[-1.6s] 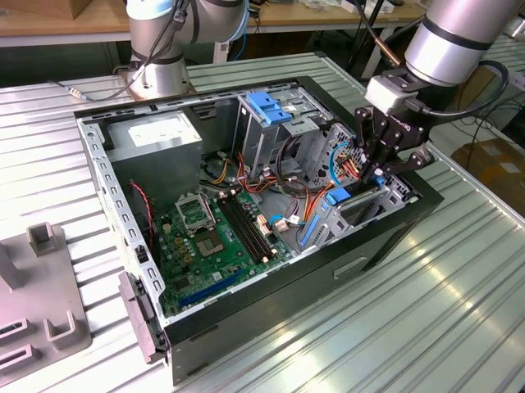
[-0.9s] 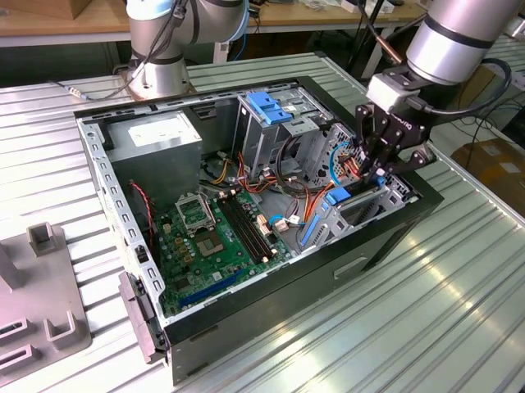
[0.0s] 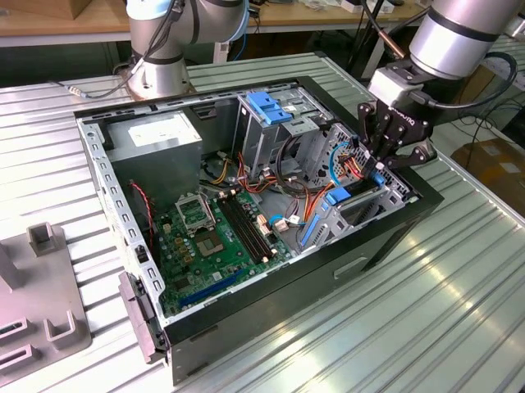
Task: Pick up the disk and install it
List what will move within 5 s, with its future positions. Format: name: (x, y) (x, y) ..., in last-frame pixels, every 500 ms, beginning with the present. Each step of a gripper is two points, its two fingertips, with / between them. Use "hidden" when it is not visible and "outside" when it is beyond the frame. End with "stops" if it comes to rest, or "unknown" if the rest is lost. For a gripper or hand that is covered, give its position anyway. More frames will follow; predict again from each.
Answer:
gripper: (370, 172)/(371, 172) (370, 172)/(371, 172) (370, 172)/(371, 172) (370, 172)/(371, 172) (367, 172)/(367, 172) (368, 166)/(368, 166) (372, 158)/(372, 158) (374, 154)/(374, 154) (374, 153)/(374, 154) (370, 154)/(371, 155) (363, 142)/(363, 142)

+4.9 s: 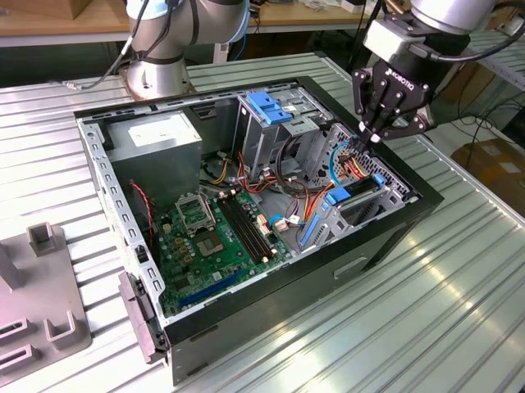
gripper: (365, 146)/(365, 146) (358, 137)/(358, 137) (356, 136)/(357, 136) (356, 136)/(357, 136) (355, 135)/(358, 137) (353, 133)/(359, 139) (352, 131)/(361, 140) stops

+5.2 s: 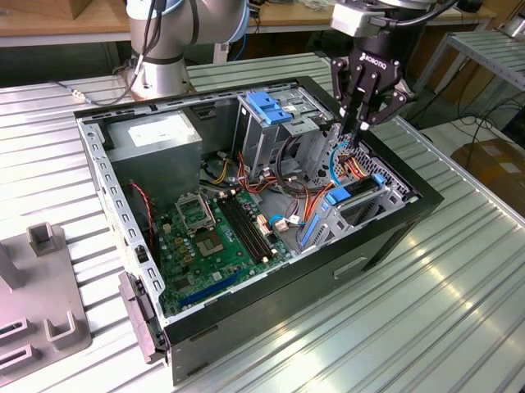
gripper: (348, 133)/(358, 140) (347, 134)/(357, 141) (347, 135)/(356, 141) (353, 140)/(354, 140) (352, 141)/(359, 145) (357, 148)/(360, 149) (357, 151)/(360, 153) (359, 157)/(362, 159) (361, 161)/(364, 163) stops

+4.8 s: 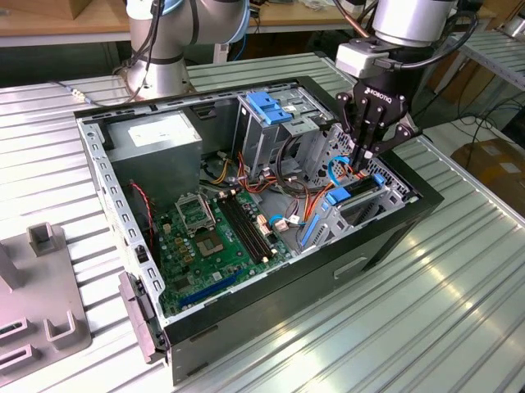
gripper: (359, 164)/(362, 166) (359, 164)/(362, 166) (359, 164)/(362, 166) (356, 164)/(359, 167) (359, 170)/(362, 172) (360, 171)/(363, 173) (362, 174)/(365, 177) stops

